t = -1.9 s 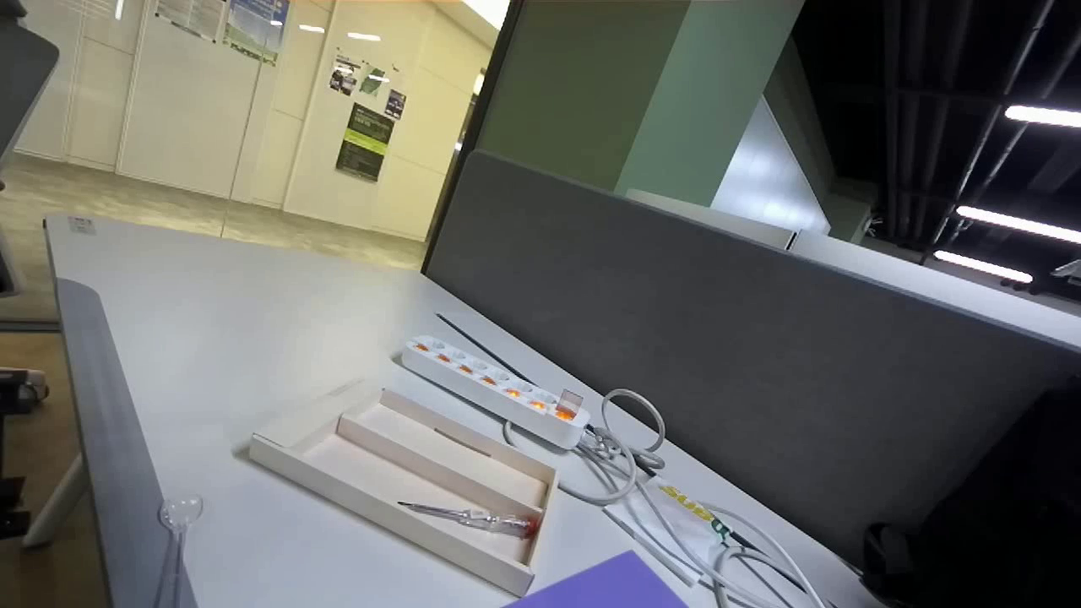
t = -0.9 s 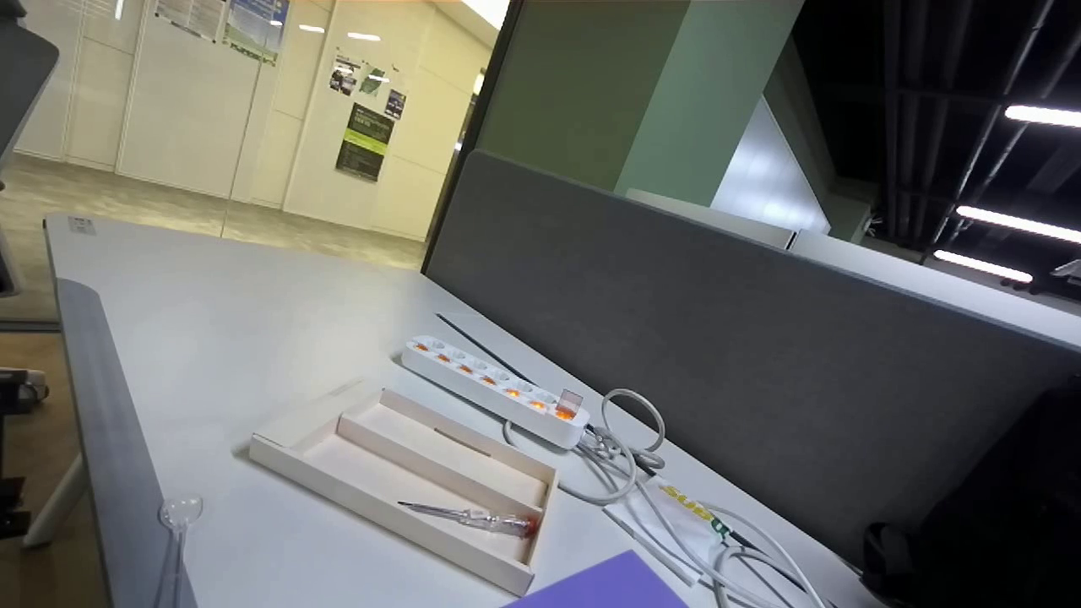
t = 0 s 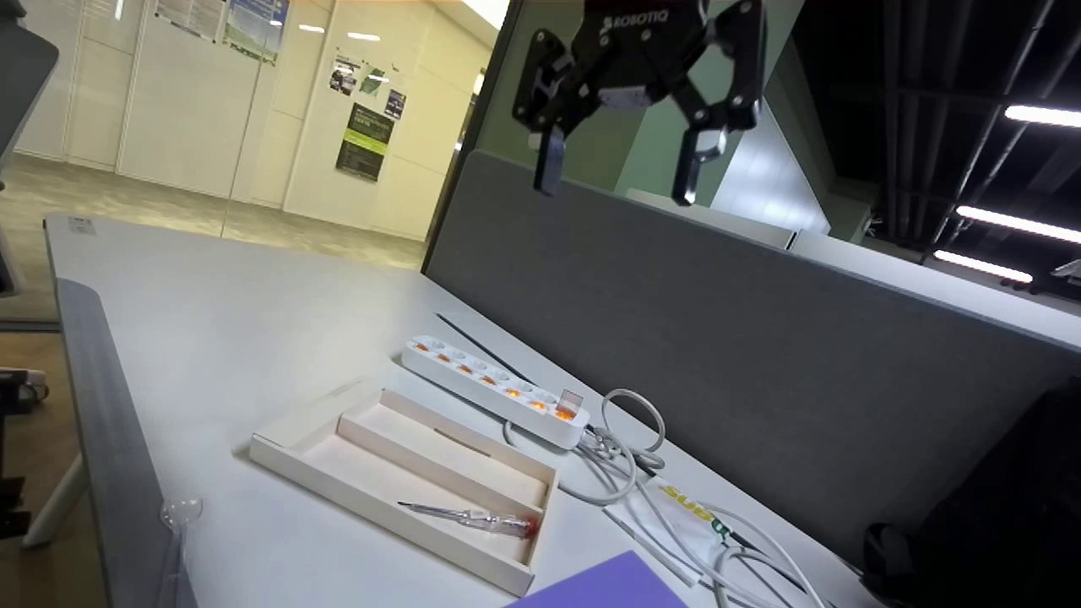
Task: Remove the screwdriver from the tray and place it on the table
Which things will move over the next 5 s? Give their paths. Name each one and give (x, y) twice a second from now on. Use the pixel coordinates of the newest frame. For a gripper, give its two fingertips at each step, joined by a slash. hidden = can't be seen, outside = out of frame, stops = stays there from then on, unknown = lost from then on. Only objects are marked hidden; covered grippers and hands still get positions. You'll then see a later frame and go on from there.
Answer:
gripper: (677, 201)/(551, 192) (573, 277)/(469, 240) (575, 284)/(476, 247) (559, 348)/(478, 307) (540, 413)/(471, 368) (510, 467)/(448, 415) (511, 497)/(450, 444) (520, 517)/(456, 468) (518, 521)/(453, 471) (509, 529)/(443, 480) (510, 534)/(443, 487)

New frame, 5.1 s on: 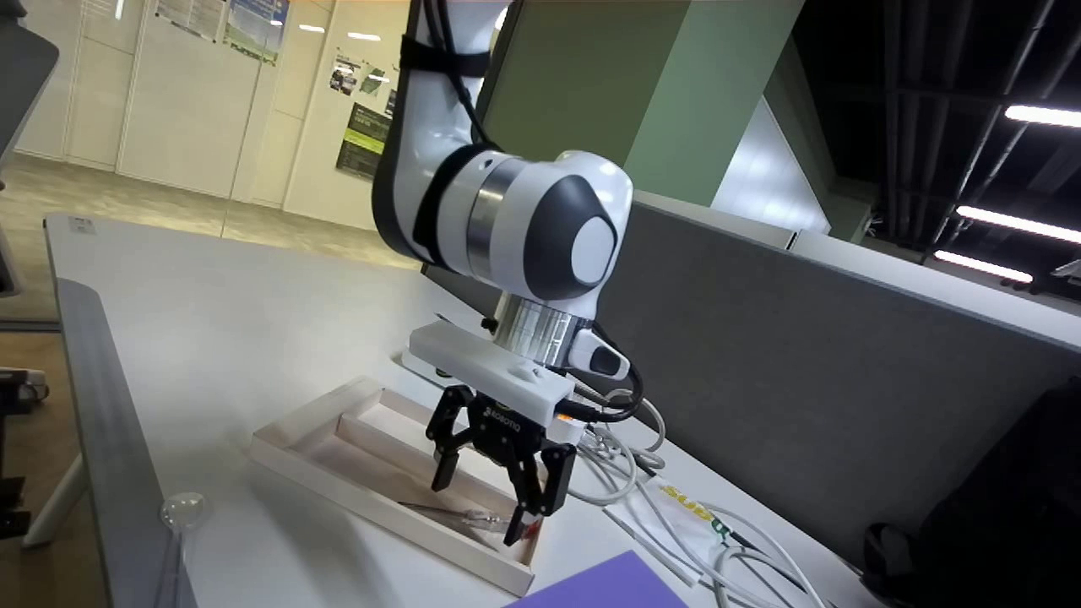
clear screwdriver with red cap: (478, 519) (483, 517) (488, 515) (480, 483) (516, 455) (564, 497) hidden hidden hidden hidden hidden
wooden tray: (414, 478) (405, 477) (395, 476) (367, 513) stops
gripper: (509, 537)/(442, 489) (495, 542)/(448, 507) (483, 528)/(466, 515) (489, 490)/(478, 482) (519, 452)/(508, 445) (573, 503)/(562, 490) (599, 599)/(588, 580) outside outside outside outside/(531, 582)

